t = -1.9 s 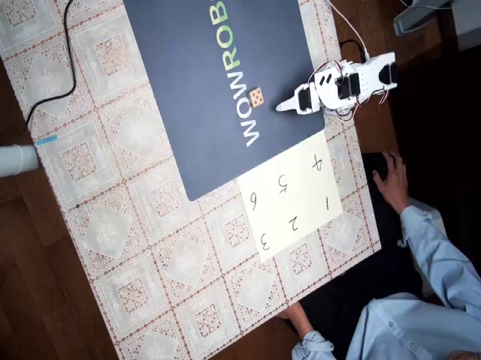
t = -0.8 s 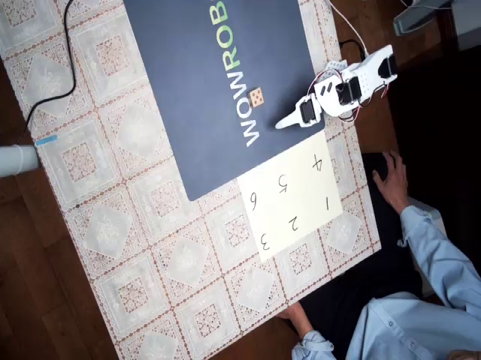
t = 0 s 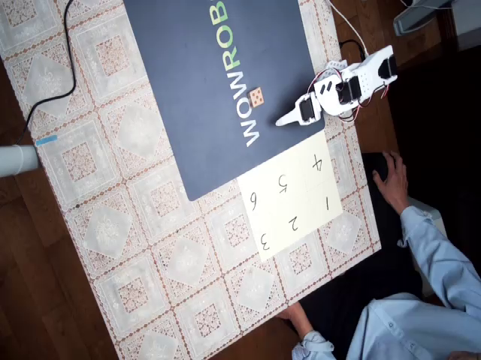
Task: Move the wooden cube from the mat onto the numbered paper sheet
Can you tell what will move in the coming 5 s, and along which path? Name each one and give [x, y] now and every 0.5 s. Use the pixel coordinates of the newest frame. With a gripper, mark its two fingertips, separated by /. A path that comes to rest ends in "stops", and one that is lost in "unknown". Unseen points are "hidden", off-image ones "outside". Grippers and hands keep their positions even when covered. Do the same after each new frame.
wooden die cube: [256, 97] [256, 97] [256, 97] [256, 97] [253, 99] [262, 119] [272, 142] [283, 169] [286, 181] stops
gripper: [277, 123]/[277, 123] [276, 120]/[275, 121] [263, 96]/[253, 94] [264, 87]/[251, 85] [257, 102]/[250, 105] [259, 101]/[254, 104] [284, 171]/[281, 178] [287, 184]/[284, 192] [291, 179]/[287, 187] [293, 180]/[287, 191] [281, 136]/[279, 139]

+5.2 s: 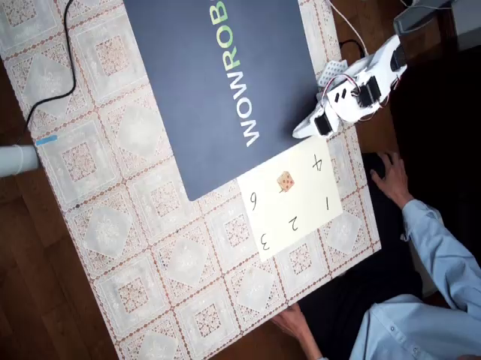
gripper: [291, 134]/[291, 135] [291, 114]/[291, 115] [288, 101]/[288, 101] stops

